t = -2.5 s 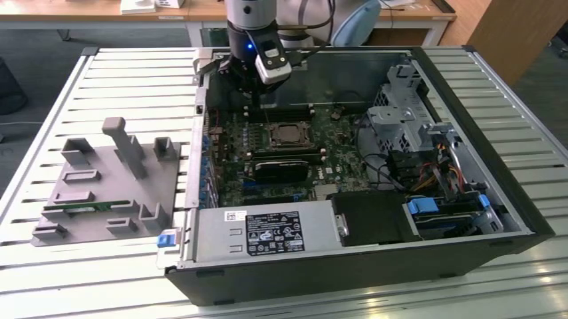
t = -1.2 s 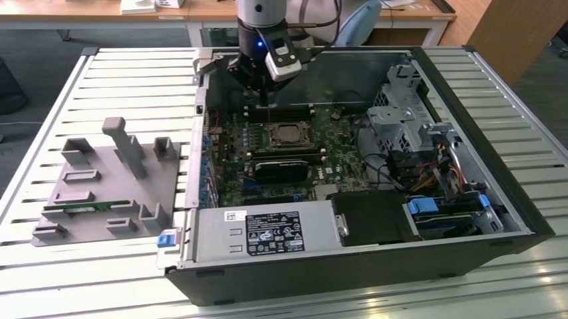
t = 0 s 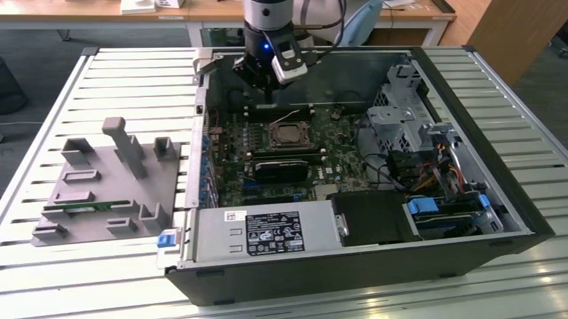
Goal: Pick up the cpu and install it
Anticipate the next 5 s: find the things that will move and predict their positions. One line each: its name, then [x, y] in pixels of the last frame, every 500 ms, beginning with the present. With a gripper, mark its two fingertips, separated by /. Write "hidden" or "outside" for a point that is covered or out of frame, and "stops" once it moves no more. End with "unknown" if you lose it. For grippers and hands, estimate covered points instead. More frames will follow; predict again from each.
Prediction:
gripper: [268, 105]/[268, 105] [270, 106]/[270, 106] [271, 109]/[270, 109] [274, 110]/[274, 110] [276, 111]/[276, 111] [278, 114]/[277, 114] [281, 116]/[281, 116] [283, 116]/[283, 116] [286, 117]/[286, 117] [289, 117]/[288, 117] [291, 117]/[291, 117]

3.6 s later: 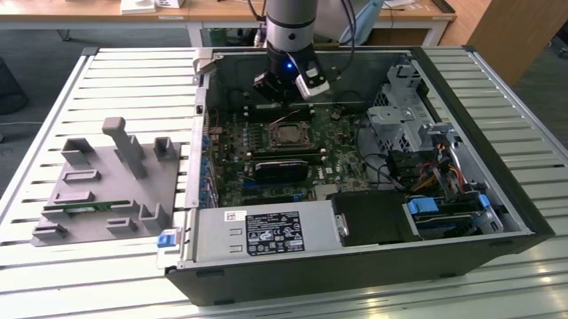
gripper: [284, 117]/[283, 117] [286, 117]/[286, 117] [289, 117]/[289, 117] [292, 118]/[291, 118] [293, 119]/[293, 119] [294, 120]/[293, 120] [294, 121]/[293, 121] stops

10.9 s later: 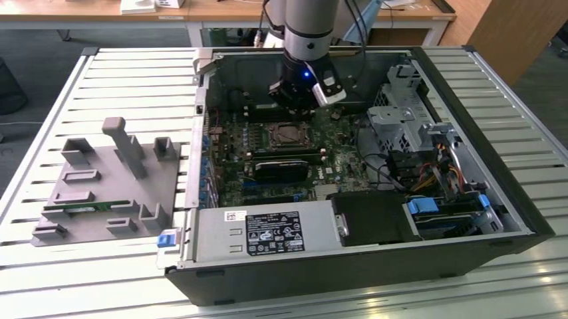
gripper: [297, 124]/[296, 124] [297, 125]/[297, 125] [297, 120]/[297, 120] [298, 113]/[298, 113] [299, 107]/[299, 107] stops

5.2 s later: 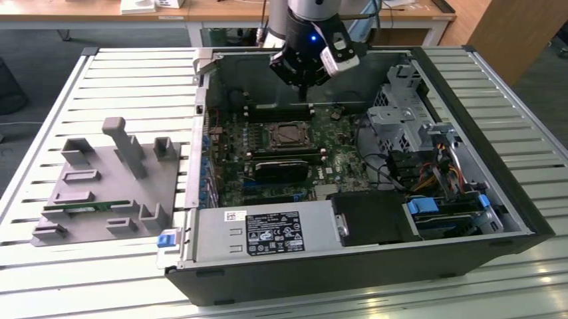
gripper: [301, 103]/[301, 103] [301, 97]/[301, 97] [302, 91]/[302, 91] [302, 89]/[302, 89] [303, 93]/[302, 93] [302, 97]/[302, 97] [301, 98]/[301, 98] [301, 105]/[301, 105] [301, 113]/[301, 113] [300, 117]/[300, 117] [300, 121]/[299, 121]

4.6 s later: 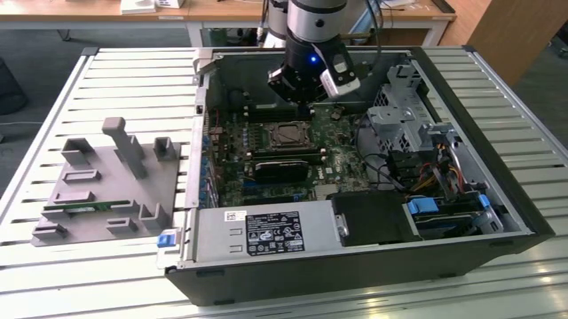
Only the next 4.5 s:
gripper: [300, 117]/[300, 117] [300, 122]/[299, 122] [299, 125]/[299, 125] [299, 128]/[299, 128] [298, 131]/[298, 131] [296, 134]/[296, 134] [293, 138]/[293, 138] [293, 140]/[292, 140] [289, 141]/[289, 141] [284, 143]/[284, 143]

